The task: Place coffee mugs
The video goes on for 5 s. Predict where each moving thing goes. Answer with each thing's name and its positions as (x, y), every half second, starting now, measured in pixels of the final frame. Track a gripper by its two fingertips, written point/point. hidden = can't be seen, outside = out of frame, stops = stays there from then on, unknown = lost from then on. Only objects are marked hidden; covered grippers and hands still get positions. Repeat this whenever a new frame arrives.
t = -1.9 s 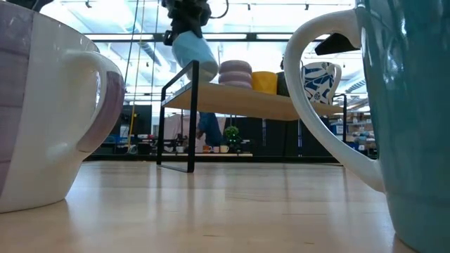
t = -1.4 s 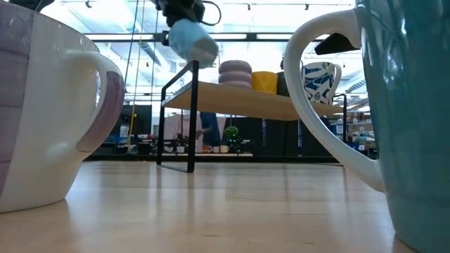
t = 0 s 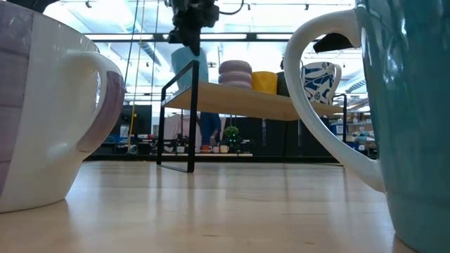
robot's left gripper: (197, 58)/(198, 57) (201, 68)/(202, 68) (204, 69)/(206, 66) (209, 64)/(213, 59) (213, 39)/(215, 33) outside outside (240, 21)/(234, 16) (238, 56)/(229, 52) (246, 82)/(236, 78) (260, 59)/(244, 44)
robot's right gripper: (314, 50)/(317, 47) (313, 48)/(315, 46) (313, 48)/(315, 46) (313, 49)/(315, 47) (313, 50)/(315, 47) (314, 54)/(315, 51) (315, 54)/(314, 54) (313, 39)/(309, 42) (330, 39)/(320, 44) (372, 7)/(353, 26) (405, 57)/(390, 70)

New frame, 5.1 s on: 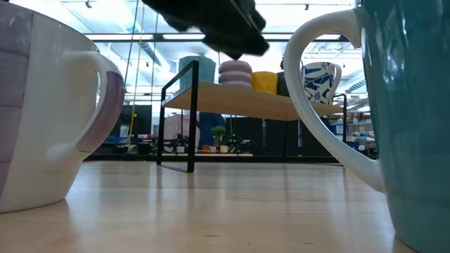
teal mug with white handle: (411, 118) (411, 118) (411, 118) (409, 116) (396, 106) (371, 104) (347, 113) (343, 115) (336, 115) (330, 115) (328, 115)
robot's left gripper: (261, 43)/(242, 25) outside (333, 76)/(321, 49) (333, 80)/(330, 68) (311, 102)/(311, 100) (296, 110)/(297, 110) (282, 113)/(283, 114) (271, 106)/(271, 105) (268, 86)/(261, 72) (289, 53)/(283, 31) (259, 44)/(248, 24)
robot's right gripper: (407, 62)/(393, 73) (406, 54)/(398, 67) (390, 39)/(381, 55) outside/(372, 14) outside outside outside outside/(381, 20) (399, 47)/(381, 58) (380, 81)/(370, 83) (403, 38)/(390, 48)

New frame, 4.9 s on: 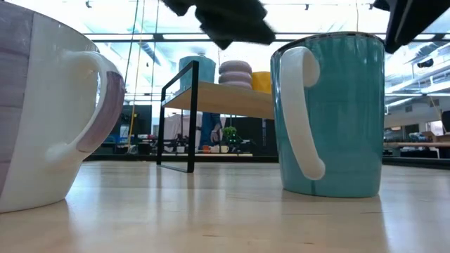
teal mug with white handle: (328, 115) (328, 115) (330, 114) (330, 114) (329, 114) (327, 114) (295, 117) (288, 117) stops
robot's left gripper: (269, 37)/(259, 16) (254, 91)/(241, 76) (289, 60)/(281, 38) (302, 48)/(296, 24) (270, 46)/(258, 24) (281, 46)/(271, 16) (291, 53)/(285, 29) (250, 22)/(239, 5) (244, 35)/(232, 21) (238, 23)/(226, 8) (235, 23)/(224, 6)
robot's right gripper: (401, 45)/(389, 53) (430, 50)/(411, 63) (391, 95)/(384, 96) (348, 104)/(347, 101) (398, 83)/(393, 87) (384, 90)/(383, 99) (324, 102)/(325, 103) (353, 66)/(351, 74) (369, 65)/(362, 79) (344, 68)/(340, 83) (295, 79)/(300, 91)

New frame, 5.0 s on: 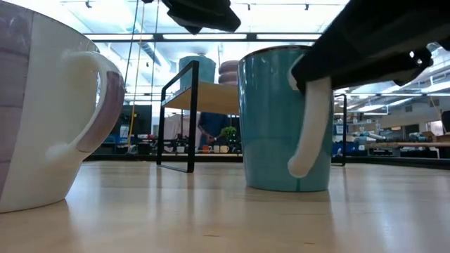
teal mug with white handle: (286, 117) (285, 118) (300, 119) (359, 110) (331, 62) (299, 35) (278, 27) (270, 56) (270, 67) (271, 70) (273, 72)
robot's left gripper: (235, 23)/(224, 6) (236, 22)/(226, 4) (235, 22)/(225, 3) (231, 8)/outside outside outside outside outside stops
robot's right gripper: (295, 79)/(300, 91) (286, 93)/(290, 104) (288, 98)/(289, 102) (336, 99)/(335, 100) (320, 40)/(319, 43) (291, 10)/(290, 12) (271, 3)/(270, 5) (260, 34)/(260, 36) (260, 48)/(260, 50) (264, 61)/(265, 66) (272, 67)/(276, 69)

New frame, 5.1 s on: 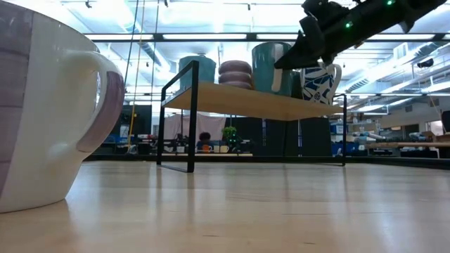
teal mug with white handle: (273, 72) (277, 72) (279, 73) (284, 74) (289, 74) (295, 74) (295, 74) (286, 74) (283, 74) stops
robot's right gripper: (274, 66)/(279, 68) (286, 61)/(293, 61) (290, 65)/(296, 66) (295, 66)/(299, 66) (289, 72)/(293, 72) (283, 72)/(287, 72) (283, 66)/(284, 67) (280, 70)/(279, 72) (280, 69)/(279, 72) (285, 71)/(283, 75) (293, 65)/(292, 70)

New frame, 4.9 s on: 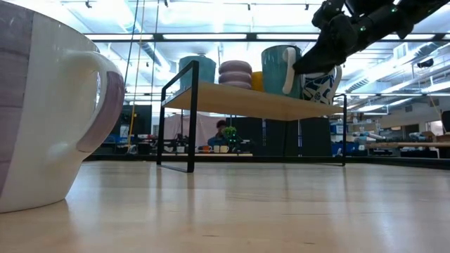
robot's right gripper: (292, 67)/(291, 72) (295, 62)/(298, 64) (281, 60)/(287, 62) (273, 61)/(285, 60) (274, 62)/(291, 60) (272, 61)/(289, 60) (277, 60)/(293, 59) (273, 72)/(289, 69) (273, 75)/(289, 71) (277, 56)/(292, 54) (289, 30)/(299, 45)

